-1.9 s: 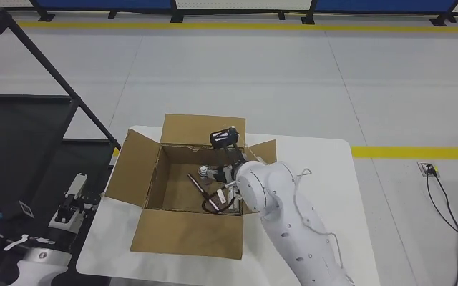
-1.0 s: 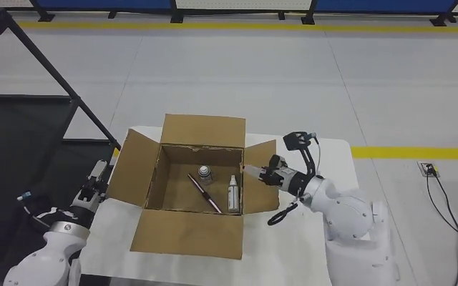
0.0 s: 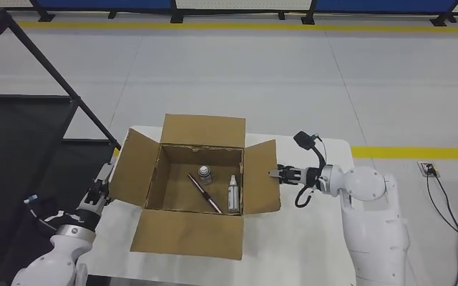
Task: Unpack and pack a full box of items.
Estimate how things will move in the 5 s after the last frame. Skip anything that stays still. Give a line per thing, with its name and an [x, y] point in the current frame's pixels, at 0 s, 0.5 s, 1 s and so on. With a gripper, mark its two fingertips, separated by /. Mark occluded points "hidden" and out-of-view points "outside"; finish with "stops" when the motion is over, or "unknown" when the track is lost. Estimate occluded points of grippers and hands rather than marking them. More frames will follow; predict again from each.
brown cardboard box: [197, 184] [204, 185] [209, 187] [213, 188] stops
small white-capped bottle: [205, 174] [212, 176] [216, 177] [220, 179] stops
metallic pink pen: [205, 194] [211, 195] [215, 197] [219, 199] stops
white spray bottle: [233, 195] [238, 197] [242, 199] [245, 201] hidden hidden hidden hidden hidden hidden hidden
robot's left gripper: [108, 189]/[109, 164] [112, 189]/[114, 165] [116, 188]/[119, 164] [123, 188]/[127, 165] [134, 190]/[140, 171] [160, 190]/[170, 171] [170, 193]/[183, 170] [174, 194]/[189, 171] [154, 186]/[160, 161] [127, 212]/[138, 192] [150, 241]/[161, 230]
robot's right gripper: [269, 172]/[269, 172] [275, 174]/[275, 174] [283, 179]/[284, 179] [277, 174]/[287, 179] [258, 178]/[269, 175] [234, 172]/[249, 171] [222, 176]/[242, 170] [219, 180]/[240, 172] [220, 178]/[239, 167] [222, 176]/[242, 166] [244, 142]/[260, 141]

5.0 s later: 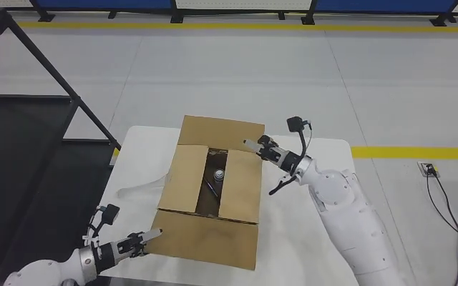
robot's left gripper: [150, 241]/[161, 230] [156, 238]/[162, 224] [157, 225]/[160, 206] [156, 214]/[155, 190] [159, 202]/[153, 173] [169, 192]/[168, 162] [173, 186]/[175, 156] [178, 182]/[181, 152] [175, 176]/[176, 146] [126, 179]/[113, 148] [125, 181]/[112, 149]
robot's right gripper: [244, 142]/[260, 141] [254, 127]/[272, 137] [251, 131]/[264, 141] [256, 130]/[262, 136] [256, 137]/[257, 134] [245, 146]/[248, 148] [239, 142]/[244, 153] [234, 155]/[240, 172] [235, 163]/[240, 180] stops

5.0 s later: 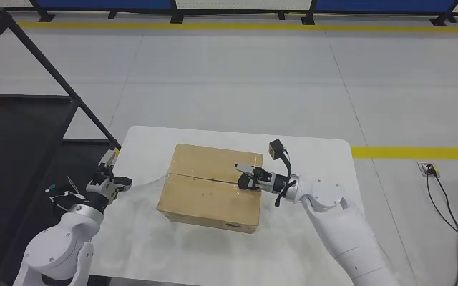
clear packing tape strip: [142, 187] [142, 187] [142, 187] [139, 185] [136, 183] [127, 177] [120, 161] [120, 150] [132, 148] [148, 146] [167, 150]
robot's left gripper: [125, 181]/[112, 149] [133, 188]/[121, 156] [138, 192]/[128, 161] [149, 207]/[140, 174] [153, 191]/[140, 161] [138, 177]/[117, 148] [131, 165]/[110, 137] [140, 161]/[126, 133] [150, 158]/[143, 133] [162, 155]/[164, 135] [172, 158]/[183, 141]

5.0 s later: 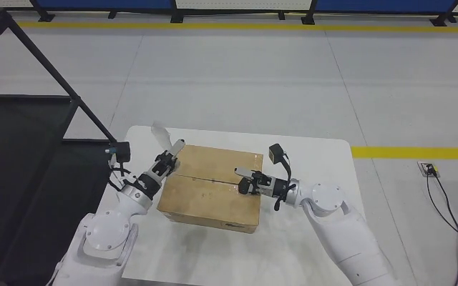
clear packing tape strip: [167, 150] [180, 157] [188, 159] [194, 161] [196, 162] [199, 164] [201, 166] [202, 168] stops
robot's left gripper: [172, 158]/[183, 141] [184, 163]/[200, 149] [189, 165]/[207, 152] [194, 168]/[214, 156] [194, 169]/[213, 156] [195, 171]/[215, 160] [197, 172]/[219, 163] [199, 174]/[222, 166] [199, 174]/[222, 165] [198, 174]/[220, 166] [193, 177]/[215, 169]
robot's right gripper: [236, 169]/[241, 185] [237, 169]/[241, 184] [245, 170]/[245, 184] [248, 175]/[248, 187] [250, 177]/[249, 188] [238, 172]/[245, 171] [224, 172]/[239, 161] [202, 153]/[234, 136] [211, 146]/[222, 141] [216, 143]/[217, 143] [217, 143]/[218, 143]

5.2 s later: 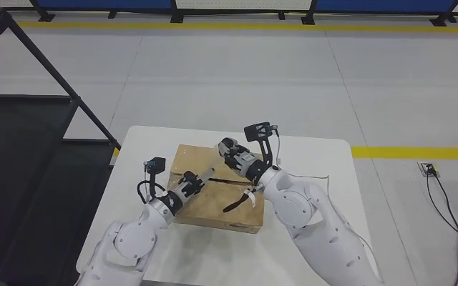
clear packing tape strip: [204, 169] [204, 170] [204, 170] [204, 170] [204, 170] [204, 171] [205, 171] [209, 174] [212, 178] [214, 181] [215, 182]
robot's left gripper: [192, 177]/[214, 169] [167, 172]/[171, 154] [149, 185]/[148, 164] [169, 179]/[166, 154] [179, 171]/[175, 145] [180, 173]/[179, 147] [179, 174]/[178, 148] [178, 174]/[176, 148] [179, 175]/[178, 149] stops
robot's right gripper: [218, 143]/[219, 143] [219, 144]/[220, 144] [222, 145]/[222, 145] [222, 145]/[222, 145] [220, 147]/[220, 147] [220, 146]/[220, 146] [221, 148]/[221, 148] [232, 152]/[232, 151] [241, 161]/[241, 161] [246, 167]/[247, 167] [251, 171]/[251, 171]

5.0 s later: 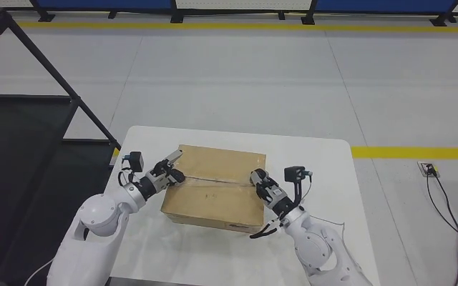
robot's left gripper: [180, 176]/[180, 150] [181, 177]/[181, 151] [180, 177]/[180, 151] [181, 178]/[180, 152] [181, 178]/[180, 152] [182, 178]/[181, 152] [183, 177]/[182, 151] [183, 177]/[182, 151] [179, 176]/[176, 150] [171, 177]/[163, 151] [159, 179]/[146, 154]
robot's right gripper: [251, 171]/[251, 171] [254, 174]/[255, 173] [253, 175]/[253, 175] [252, 176]/[261, 175] [259, 175]/[270, 174] [255, 168]/[262, 167] [247, 170]/[248, 170] [247, 179]/[248, 179] [242, 179]/[242, 180] [227, 180]/[227, 180] [209, 177]/[210, 177]

